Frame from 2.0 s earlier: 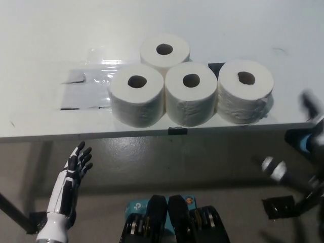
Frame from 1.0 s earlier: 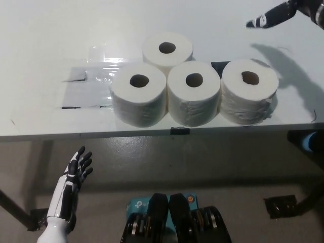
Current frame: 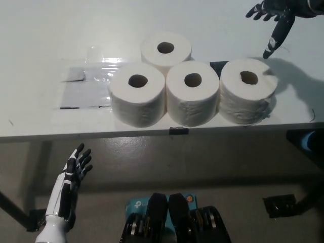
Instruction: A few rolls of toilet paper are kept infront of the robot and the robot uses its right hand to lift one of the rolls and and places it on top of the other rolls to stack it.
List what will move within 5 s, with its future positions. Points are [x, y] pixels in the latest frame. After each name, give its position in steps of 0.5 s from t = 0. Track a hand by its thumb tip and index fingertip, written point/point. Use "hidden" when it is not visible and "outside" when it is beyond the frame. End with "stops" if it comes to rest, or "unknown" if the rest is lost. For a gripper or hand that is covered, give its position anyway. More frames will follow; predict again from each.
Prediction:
left robot hand: [72, 159]/[83, 144] [72, 159]/[83, 144] [72, 159]/[83, 144] [72, 158]/[83, 143] [72, 157]/[82, 143] [71, 156]/[82, 142] [70, 155]/[82, 141] [69, 155]/[80, 140] [68, 155]/[80, 140] [68, 155]/[80, 139] [66, 153]/[78, 137]
right robot hand: [265, 57]/[247, 16] [262, 71]/[241, 34] [263, 73]/[241, 36] [260, 67]/[239, 30] [249, 59]/[231, 19] [247, 66]/[228, 27] [248, 73]/[225, 39] [253, 77]/[231, 44] [249, 82]/[228, 51] [247, 92]/[232, 65] [248, 94]/[238, 68]

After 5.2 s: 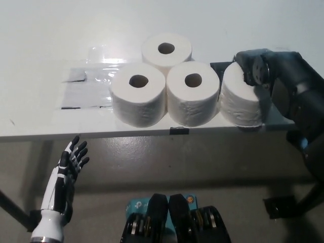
white toilet paper roll: [248, 93] [251, 87] [267, 58] [260, 30] [264, 55] [242, 26] [209, 3] [180, 22] [179, 44] [176, 48] [176, 52]
left robot hand: [65, 152]/[77, 137] [63, 150]/[76, 135] [61, 152]/[74, 136] [59, 153]/[72, 138] [59, 161]/[71, 147] [58, 165]/[71, 150] stops
right robot hand: [249, 91]/[240, 64] [253, 85]/[244, 59] [269, 55]/[262, 27] [261, 29]/[260, 2] [264, 56]/[260, 27] [244, 28]/[239, 7] [214, 3]/[203, 0] [187, 22]/[168, 4] [183, 44]/[161, 7] [179, 48]/[152, 5] [177, 50]/[157, 24]

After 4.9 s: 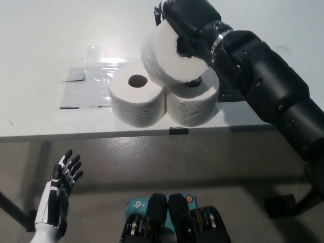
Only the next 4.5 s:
white toilet paper roll: [176, 52] [176, 53] [176, 53] [173, 53] [169, 51] stops
left robot hand: [57, 165]/[71, 150] [58, 163]/[71, 148] [58, 162]/[71, 148] [59, 162]/[71, 148] [60, 162]/[72, 147] [60, 156]/[72, 142] [62, 146]/[74, 132] [65, 151]/[76, 138] [67, 168]/[78, 156] [73, 172]/[84, 159]
right robot hand: [178, 50]/[158, 24] [178, 49]/[154, 18] [179, 48]/[149, 7] [178, 47]/[147, 6] outside [206, 0]/[223, 0] [230, 32]/[256, 0] [243, 108]/[276, 57] [239, 198]/[273, 152] [234, 227]/[266, 182]

